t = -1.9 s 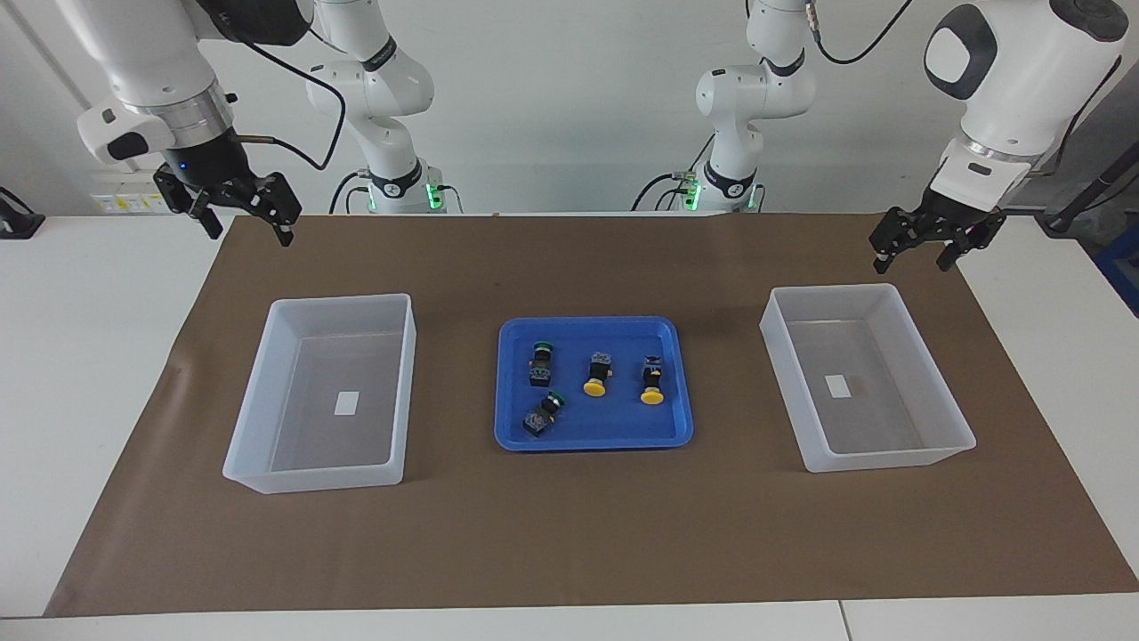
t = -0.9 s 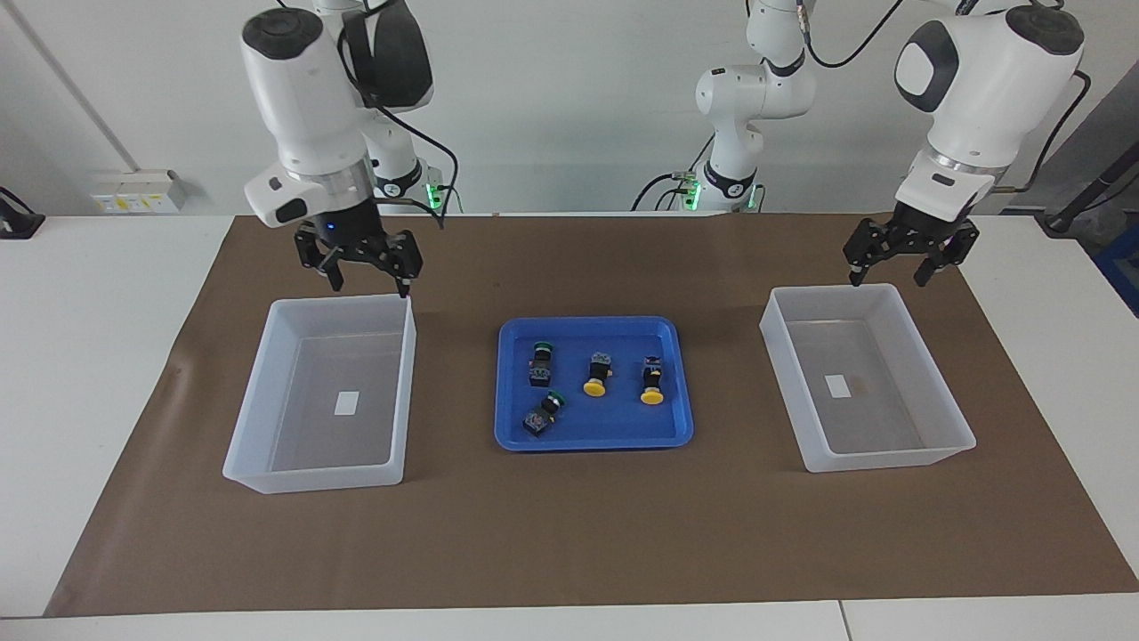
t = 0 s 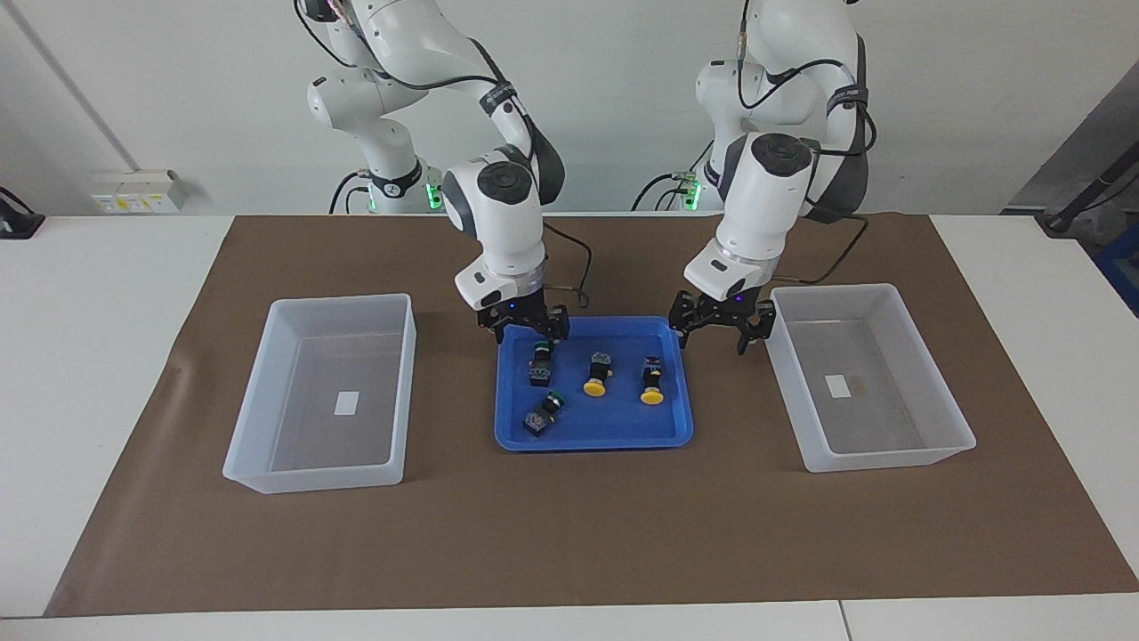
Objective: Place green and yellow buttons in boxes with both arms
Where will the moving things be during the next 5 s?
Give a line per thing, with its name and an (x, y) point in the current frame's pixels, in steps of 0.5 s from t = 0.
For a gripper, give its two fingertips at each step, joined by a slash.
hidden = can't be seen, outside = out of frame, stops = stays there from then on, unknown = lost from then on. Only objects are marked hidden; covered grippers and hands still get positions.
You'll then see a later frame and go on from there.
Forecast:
green push button: (541, 365) (541, 365) (541, 365) (479, 367) (364, 377) (316, 404) (323, 424) stops
yellow push button: (651, 381) (651, 381) (651, 381) (699, 382) (789, 382) (862, 387) (871, 413) (854, 433) stops
robot's left gripper: (685, 346)/(738, 351) (640, 366)/(689, 373) (623, 372)/(666, 378) (652, 372)/(670, 373) (760, 362)/(779, 361) (858, 375)/(877, 374) (851, 409)/(870, 408) (830, 427)/(875, 426) (811, 383)/(867, 385) (692, 365)/(746, 376) (619, 354)/(667, 368)
robot's right gripper: (502, 341)/(550, 349) (519, 351)/(565, 357) (535, 358)/(551, 360) (510, 330)/(528, 332) (341, 341)/(361, 341) (311, 400)/(329, 400) (300, 409)/(343, 409) (335, 380)/(393, 378) (483, 364)/(533, 372) (521, 380)/(567, 391) (528, 401)/(559, 409)

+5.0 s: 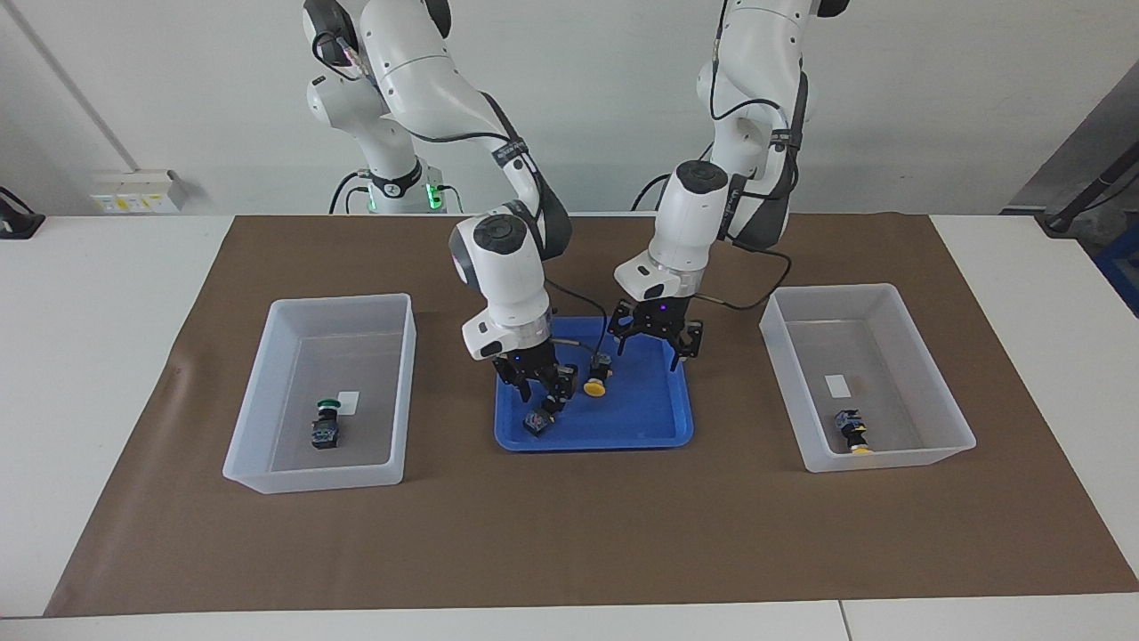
green push button: (543, 413) (543, 413) (530, 403) (426, 389) (336, 377) (356, 373) stops
yellow push button: (598, 374) (598, 374) (609, 376) (711, 376) (813, 377) (892, 386) (896, 416) (887, 427) stops
robot's left gripper: (622, 354)/(670, 368) (584, 357)/(629, 374) (601, 371)/(620, 378) (682, 355)/(704, 360) (804, 371)/(827, 371) (880, 381)/(903, 378) (877, 416)/(899, 413) (867, 426)/(915, 421) (841, 344)/(896, 343) (836, 288)/(894, 288) (864, 257)/(925, 256)
robot's right gripper: (527, 400)/(560, 408) (528, 410)/(555, 417) (524, 401)/(546, 407) (378, 365)/(405, 367) (326, 375)/(352, 373) (345, 373)/(372, 370) (318, 376)/(372, 372) (271, 333)/(332, 338) (199, 243)/(260, 253) (191, 222)/(256, 231) (195, 225)/(261, 232)

